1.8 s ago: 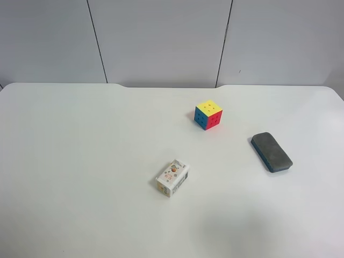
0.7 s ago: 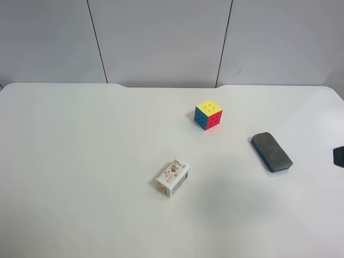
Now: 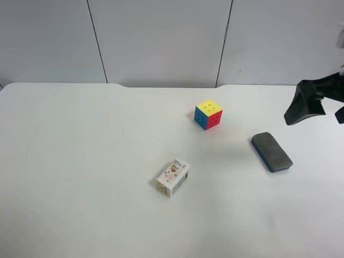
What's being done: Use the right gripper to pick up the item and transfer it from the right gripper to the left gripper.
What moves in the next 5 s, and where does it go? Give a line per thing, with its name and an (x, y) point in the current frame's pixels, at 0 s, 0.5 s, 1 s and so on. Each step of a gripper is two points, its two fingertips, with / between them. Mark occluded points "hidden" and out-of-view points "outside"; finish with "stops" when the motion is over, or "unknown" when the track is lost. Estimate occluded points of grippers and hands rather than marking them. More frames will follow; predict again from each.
dark gray and blue board eraser: (271, 152) (271, 152) (271, 152) (271, 152) (271, 152) (271, 151) (272, 141) (272, 122) (250, 115) (215, 122) (189, 133)
right gripper: (288, 125)/(340, 123) (279, 147)/(322, 138) (272, 160)/(307, 148) (265, 167)/(297, 154) (264, 170)/(291, 158) (266, 167)/(288, 157) (267, 157)/(288, 146) (267, 140)/(288, 129) (248, 137)/(269, 125) (218, 146)/(237, 132) (196, 159)/(215, 142)

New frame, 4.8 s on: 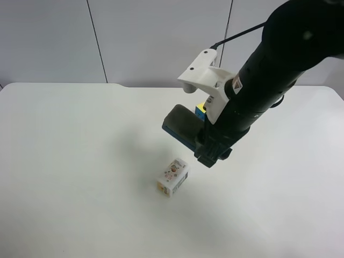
dark gray and blue board eraser: (191, 132) (186, 135) (180, 138) (169, 141) (153, 138) (141, 129) (135, 127) (126, 128) (123, 130) (122, 133) (123, 134)
left gripper: outside outside (58, 165)/(14, 192) (93, 114)/(64, 140) (103, 95)/(75, 128) (105, 92)/(78, 128) (119, 104)/(91, 140) (132, 100)/(103, 140) (129, 106)/(108, 134) (124, 114)/(111, 125) (123, 114)/(111, 125)
right gripper: (198, 157)/(217, 141) (194, 160)/(212, 143) (189, 164)/(206, 146) (179, 168)/(196, 148) (164, 168)/(181, 144) (151, 162)/(169, 136) (145, 162)/(163, 134) (137, 161)/(155, 134) (133, 160)/(151, 132) (127, 166)/(147, 124) (137, 166)/(157, 113)

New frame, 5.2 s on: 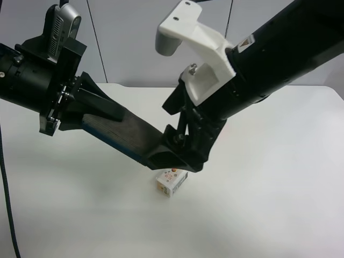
dark gray and blue board eraser: (123, 134) (123, 134) (123, 134) (124, 134) (123, 134) (123, 133) (123, 126) (126, 114) (133, 102) (132, 112) (131, 122)
left gripper: (123, 114)/(111, 125) (123, 114)/(111, 125) (123, 114)/(111, 125) (123, 114)/(111, 125) (123, 114)/(111, 125) (123, 114)/(111, 124) (122, 108)/(111, 119) (125, 99)/(114, 109) (133, 87)/(123, 98) (135, 93)/(120, 106) (138, 100)/(118, 115)

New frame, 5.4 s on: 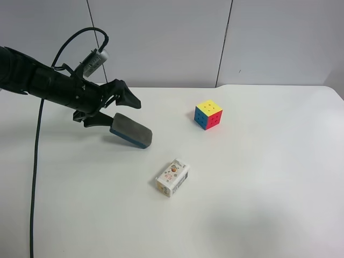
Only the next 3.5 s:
dark gray and blue board eraser: (131, 131) (134, 137) (135, 140) stops
left gripper: (140, 105)/(116, 123) (114, 86)/(86, 100) outside outside outside outside outside outside

